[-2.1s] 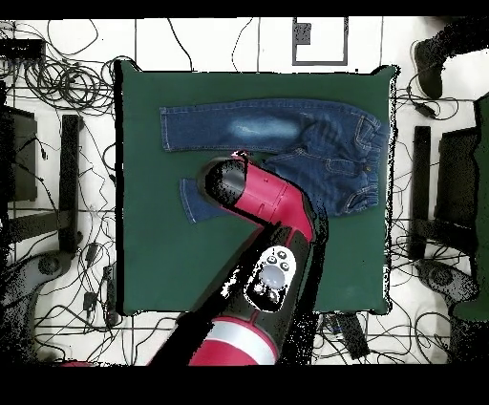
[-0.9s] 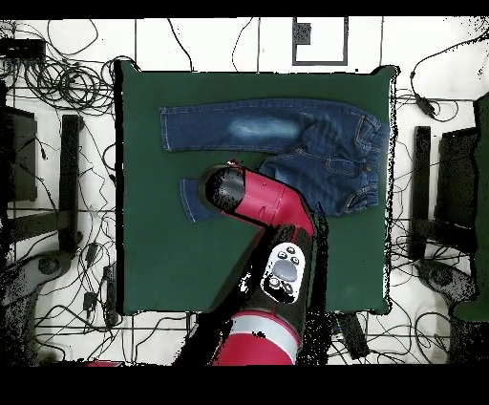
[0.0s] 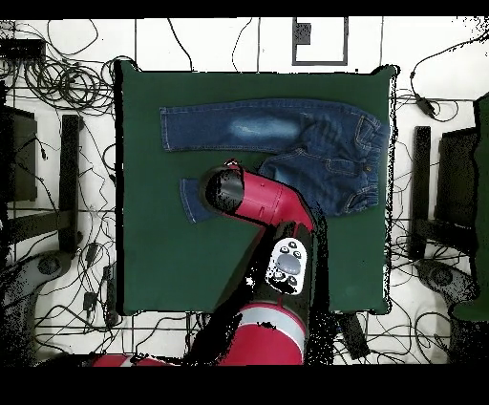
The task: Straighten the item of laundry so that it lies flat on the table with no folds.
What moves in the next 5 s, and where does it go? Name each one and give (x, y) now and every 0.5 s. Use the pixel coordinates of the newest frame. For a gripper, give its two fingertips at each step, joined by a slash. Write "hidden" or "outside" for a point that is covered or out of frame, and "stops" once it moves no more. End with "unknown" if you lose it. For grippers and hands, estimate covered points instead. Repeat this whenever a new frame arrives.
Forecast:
gripper: (244, 169)/(255, 180) (246, 169)/(256, 179) (247, 168)/(257, 178) (247, 177)/(258, 187) (248, 182)/(259, 192) (248, 183)/(259, 193) (249, 182)/(259, 192) (252, 185)/(254, 187) (252, 184)/(252, 184) (250, 184)/(250, 184) (246, 183)/(246, 183)

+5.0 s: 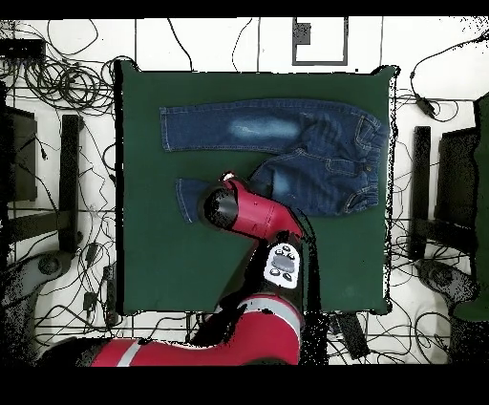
gripper: (246, 183)/(246, 183) (242, 178)/(242, 178) (242, 170)/(242, 170) (242, 163)/(242, 163) (239, 159)/(239, 159) (236, 157)/(236, 157) (237, 155)/(237, 155) (242, 150)/(242, 150) (243, 148)/(244, 151) (239, 135)/(247, 149) (237, 131)/(244, 145)

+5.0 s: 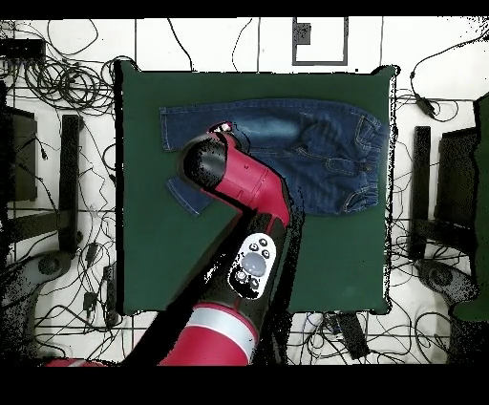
gripper: (236, 131)/(244, 146) (230, 142)/(237, 156) (227, 156)/(234, 169) (223, 163)/(231, 176) (230, 159)/(238, 172) (232, 162)/(239, 174) (218, 167)/(226, 178) (212, 169)/(220, 181) stops

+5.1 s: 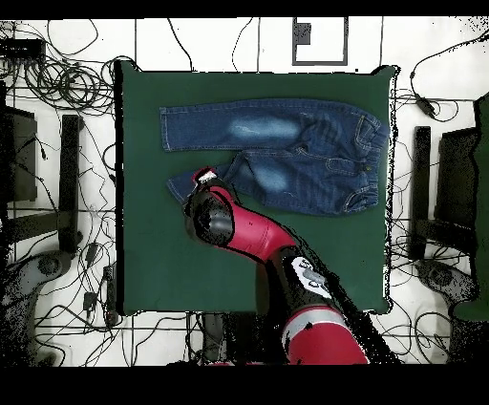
gripper: (213, 168)/(221, 180) (214, 173)/(222, 185) (214, 178)/(221, 190) (210, 184)/(218, 195) (209, 186)/(217, 197) (209, 186)/(217, 197) (213, 194)/(213, 194) (213, 194)/(213, 194) (212, 192)/(212, 192) (209, 183)/(209, 183) (209, 181)/(209, 181)

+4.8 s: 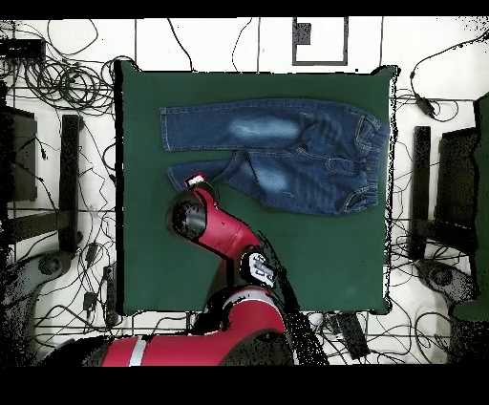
gripper: (209, 182)/(209, 182) (209, 181)/(209, 181) (208, 185)/(208, 185) (206, 185)/(206, 185) (205, 182)/(205, 182) (205, 179)/(205, 179) (204, 181)/(204, 181) (203, 182)/(203, 182) (202, 173)/(202, 173) (204, 159)/(204, 159) (206, 152)/(206, 152)

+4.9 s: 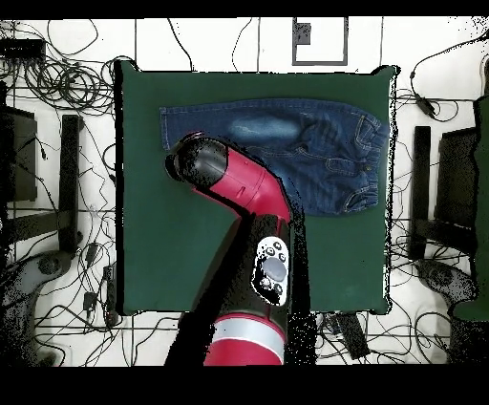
gripper: (206, 153)/(206, 153) (202, 161)/(202, 161) (191, 193)/(191, 193) (201, 195)/(201, 195) (200, 191)/(200, 191) (197, 176)/(197, 176) (198, 165)/(198, 165) (196, 162)/(196, 162) (196, 159)/(196, 159) (199, 158)/(199, 160) (197, 152)/(201, 165)

